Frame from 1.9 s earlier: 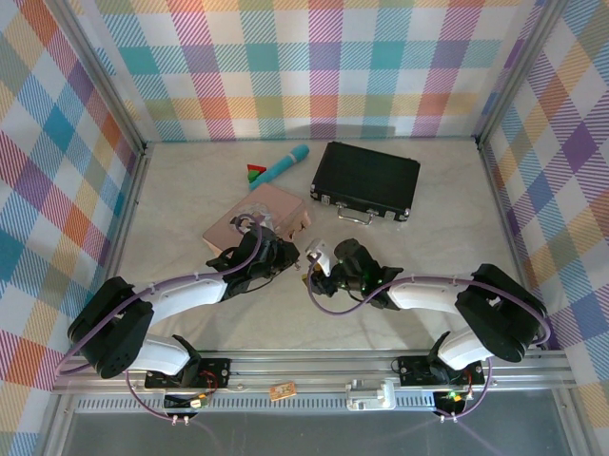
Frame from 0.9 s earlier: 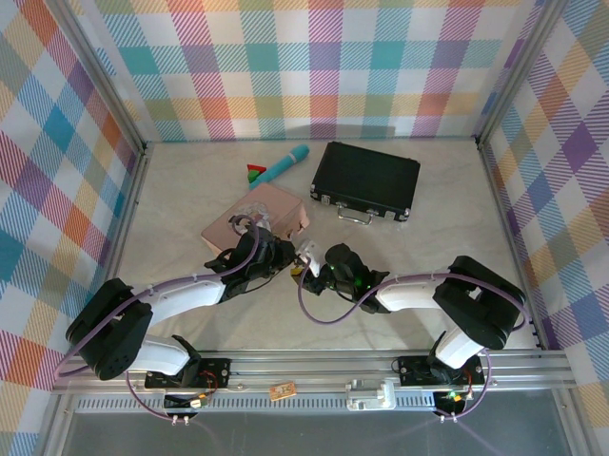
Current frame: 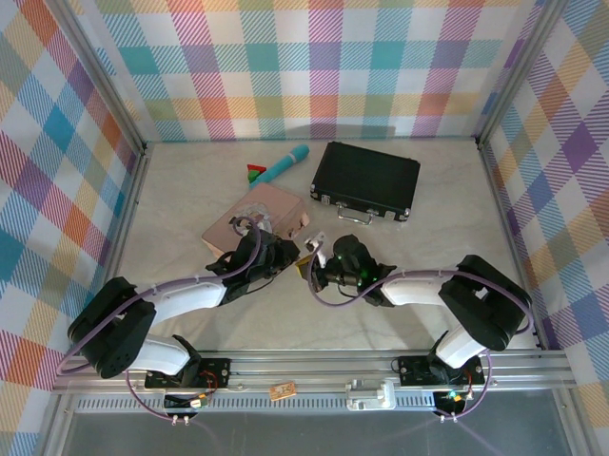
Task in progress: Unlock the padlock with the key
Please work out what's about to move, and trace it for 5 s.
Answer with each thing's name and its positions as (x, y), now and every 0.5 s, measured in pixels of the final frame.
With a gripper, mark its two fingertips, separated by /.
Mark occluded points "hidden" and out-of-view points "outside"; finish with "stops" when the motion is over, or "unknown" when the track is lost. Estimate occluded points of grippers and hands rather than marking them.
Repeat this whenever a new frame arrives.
small silver key: hidden hidden hidden hidden hidden hidden (278, 281) (275, 283) (280, 281) (294, 275) hidden
robot's left gripper: (295, 251)/(297, 249) (294, 247)/(297, 246) (288, 243)/(291, 243) (284, 250)/(287, 249) (284, 262)/(287, 261) (279, 267)/(291, 266) (262, 258)/(290, 251) (268, 266)/(284, 260) (281, 264)/(289, 261) (284, 260)/(297, 252) (272, 269)/(292, 254)
robot's right gripper: (298, 264)/(299, 264) (297, 263)/(298, 263) (295, 261)/(295, 261) (306, 239)/(309, 239) (317, 237)/(323, 236) (327, 245)/(336, 243) (328, 244)/(337, 243) (328, 247)/(336, 245) (329, 247)/(337, 245) (328, 249)/(337, 247) (304, 267)/(314, 261)

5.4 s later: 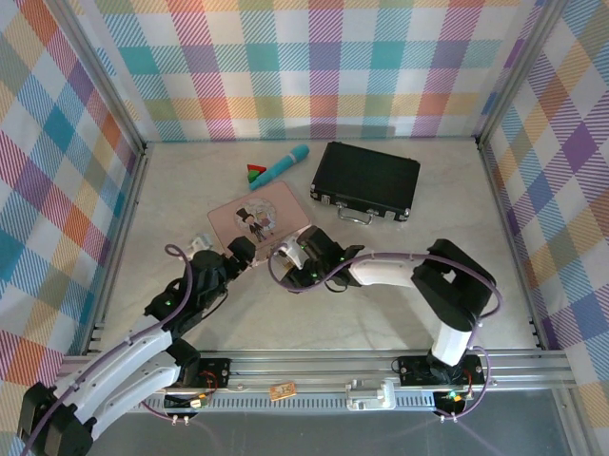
pink tin case: (259, 221) (262, 214) (265, 207) (267, 202) (267, 202) (267, 201) (267, 201) (267, 201) (267, 201) (267, 201) (265, 206)
robot's left gripper: (228, 263)/(248, 243) (232, 271)/(255, 252) (232, 254)/(254, 235) (236, 241)/(257, 225) (234, 244)/(254, 231) (230, 253)/(250, 237) (234, 257)/(251, 245) (260, 251)/(283, 249) (261, 249)/(281, 250) (267, 247)/(280, 248) (270, 253)/(279, 253)
robot's right gripper: (285, 280)/(295, 269) (283, 275)/(291, 264) (287, 267)/(290, 264) (283, 268)/(283, 268) (283, 264)/(292, 258) (270, 257)/(283, 250) (268, 245)/(282, 239) (310, 241)/(324, 238) (319, 244)/(333, 242) (316, 244)/(329, 242) (315, 246)/(327, 244)

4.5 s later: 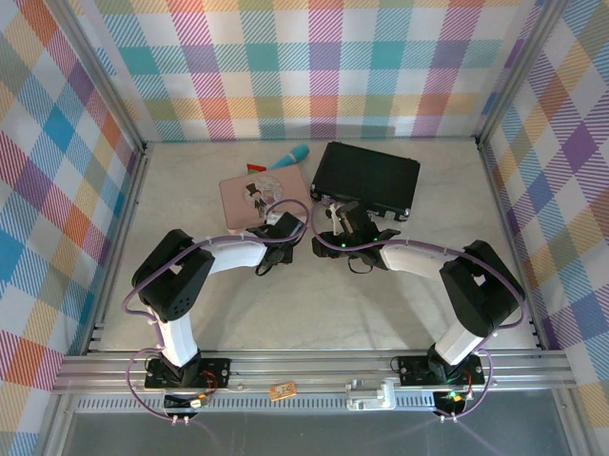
robot's left gripper: (267, 247)/(280, 248) (270, 253)/(279, 253) (277, 259)/(290, 256) (252, 252)/(271, 242) (240, 257)/(258, 244) (239, 257)/(256, 243) (244, 256)/(259, 241) (247, 253)/(261, 238) (241, 243)/(255, 228) (242, 246)/(252, 237) (230, 248)/(248, 231)
robot's right gripper: (316, 244)/(329, 242) (315, 246)/(327, 244) (309, 247)/(321, 246) (285, 257)/(297, 251) (278, 260)/(291, 252) (281, 255)/(287, 250) (287, 252)/(293, 246) (287, 248)/(290, 240) (278, 242)/(280, 234) (271, 243)/(273, 235) (273, 240)/(276, 233)

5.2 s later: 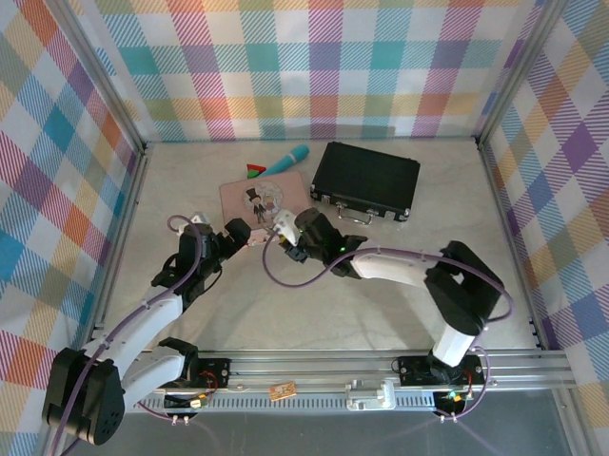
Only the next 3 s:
robot's left gripper: (220, 244)/(242, 225) (211, 249)/(235, 229) (198, 249)/(225, 230) (172, 237)/(206, 223) (176, 236)/(209, 227) (183, 229)/(216, 223) (186, 226)/(218, 221)
robot's right gripper: (285, 238)/(290, 231) (325, 280)/(326, 280) (336, 263)/(338, 262) (397, 224)/(412, 224) (410, 221)/(430, 222) (404, 218)/(435, 218) (403, 218)/(435, 218)

